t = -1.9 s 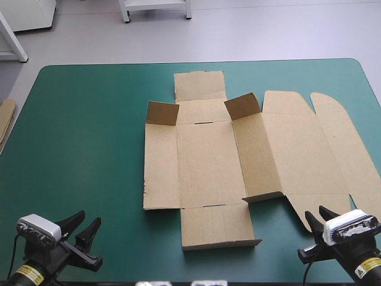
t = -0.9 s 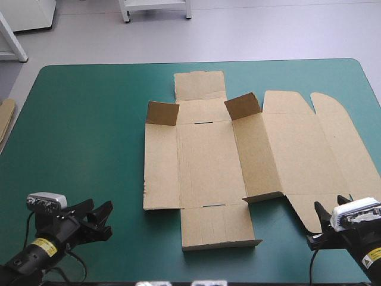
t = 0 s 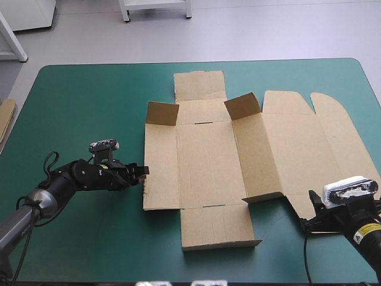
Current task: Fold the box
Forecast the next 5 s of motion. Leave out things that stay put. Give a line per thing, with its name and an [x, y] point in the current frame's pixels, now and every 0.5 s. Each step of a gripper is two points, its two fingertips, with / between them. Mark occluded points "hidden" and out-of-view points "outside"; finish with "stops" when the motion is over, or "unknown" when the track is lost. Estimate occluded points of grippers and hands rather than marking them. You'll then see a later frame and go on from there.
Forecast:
brown cardboard box: [256, 159] [256, 158] [256, 158] [253, 165] [249, 171] [222, 177] [185, 177] [184, 175] [188, 177] [193, 179] [195, 180]
left gripper: [148, 169]/[145, 179] [161, 166]/[159, 169] [165, 159]/[162, 162] [159, 149]/[157, 152] [154, 138]/[152, 141] [144, 128]/[142, 130] [147, 124]/[144, 122] [165, 124]/[164, 120] [172, 126]/[170, 122] [178, 127]/[177, 123] [182, 128]/[180, 124]
right gripper: [311, 191]/[339, 185] [311, 191]/[339, 185] [311, 191]/[339, 185] [311, 191]/[339, 185] [311, 191]/[339, 185] [311, 191]/[339, 185] [308, 188]/[335, 183] [301, 175]/[323, 171] [290, 154]/[303, 147] [279, 134]/[283, 123] [267, 123]/[266, 111]

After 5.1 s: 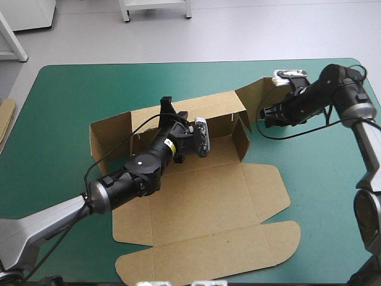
right gripper: [265, 123]/[264, 111] [261, 92]/[259, 84] [257, 75]/[256, 65] [257, 79]/[257, 72] [256, 83]/[258, 79] [256, 88]/[258, 86] [256, 98]/[259, 96] [254, 111]/[256, 109] [250, 122]/[251, 120] [245, 131]/[246, 129] [240, 140]/[241, 137]

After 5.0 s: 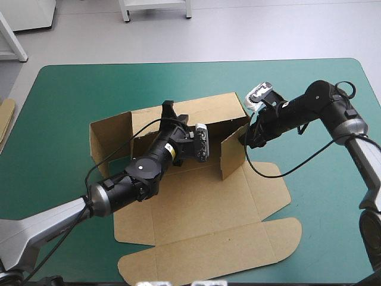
brown cardboard box: [193, 187] [193, 187] [195, 189] [199, 191] [202, 194] [204, 195] [204, 195] [204, 195] [220, 191] [230, 186] [228, 182]
left gripper: [184, 131]/[183, 126] [184, 131]/[183, 126] [191, 133]/[188, 124] [201, 137]/[197, 120] [212, 140]/[206, 116] [229, 148]/[218, 123] [178, 77]/[155, 59] [46, 72]/[16, 70] [60, 111]/[44, 115] [72, 138]/[65, 146] [73, 138]/[67, 147]
right gripper: [240, 140]/[241, 138] [234, 137]/[236, 134] [232, 134]/[234, 132] [232, 133]/[234, 131] [232, 132]/[234, 130] [232, 131]/[235, 130] [232, 131]/[235, 130] [232, 131]/[235, 130] [250, 123]/[253, 123] [260, 114]/[265, 115] [256, 106]/[262, 106]

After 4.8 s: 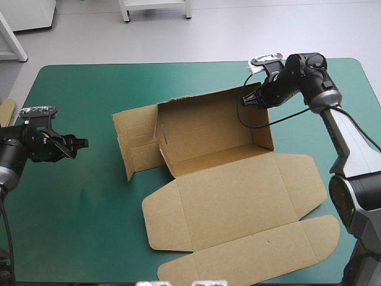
brown cardboard box: [228, 182] [227, 182] [227, 181] [227, 181] [226, 180] [232, 181] [238, 186] [237, 188] [236, 188] [236, 187] [237, 171]
left gripper: [73, 138]/[67, 147] [74, 138]/[67, 147] [74, 138]/[68, 147] [74, 138]/[68, 147] [74, 138]/[68, 147] [74, 138]/[68, 147] [76, 138]/[69, 148] [77, 138]/[70, 148] [77, 138]/[70, 147] [77, 138]/[71, 147] [102, 131]/[98, 138]
right gripper: [257, 107]/[261, 107] [254, 104]/[263, 104] [262, 109]/[272, 118] [262, 119]/[270, 133] [254, 122]/[261, 129] [262, 120]/[267, 121] [268, 125]/[273, 125] [264, 124]/[270, 123] [258, 118]/[266, 116] [256, 125]/[264, 123] [270, 109]/[276, 108]

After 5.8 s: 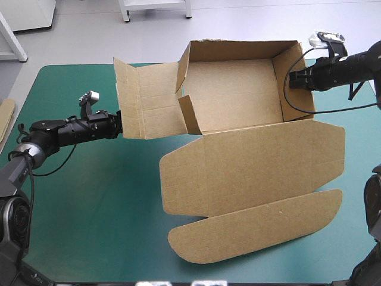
brown cardboard box: [238, 145] [246, 153] [247, 158] [237, 161] [224, 163] [212, 166] [210, 171] [210, 178] [210, 184] [209, 181] [209, 178]
left gripper: [143, 120]/[142, 123] [162, 108]/[162, 111] [169, 95]/[168, 99] [167, 94]/[165, 98] [165, 100]/[161, 106] [163, 106]/[157, 113] [164, 112]/[157, 118] [165, 119]/[158, 123] [166, 125]/[160, 128] [166, 124]/[160, 127] [172, 122]/[153, 121]
right gripper: [292, 83]/[296, 85] [287, 87]/[291, 89] [280, 91]/[284, 92] [271, 93]/[275, 94] [261, 96]/[266, 96] [252, 98]/[257, 99] [250, 106]/[255, 106] [250, 114]/[254, 114] [249, 122]/[254, 122] [248, 121]/[253, 121] [242, 117]/[258, 115]

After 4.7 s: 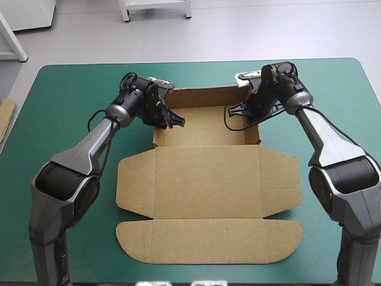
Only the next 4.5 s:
brown cardboard box: [209, 181] [209, 178] [209, 178] [209, 178] [209, 178] [209, 178] [214, 178] [234, 178] [288, 172] [339, 167]
left gripper: [166, 124]/[160, 127] [172, 121]/[149, 118] [148, 114]/[132, 125] [99, 129]/[104, 145] [37, 162]/[71, 172] [28, 167]/[62, 177] [32, 163]/[66, 175] [38, 161]/[71, 172] [42, 158]/[74, 169] [42, 156]/[75, 166]
right gripper: [247, 120]/[252, 120] [242, 115]/[260, 113] [253, 88]/[264, 99] [260, 72]/[266, 91] [254, 84]/[263, 99] [244, 104]/[257, 108] [245, 112]/[259, 111] [261, 109]/[270, 108] [325, 110]/[328, 110] outside

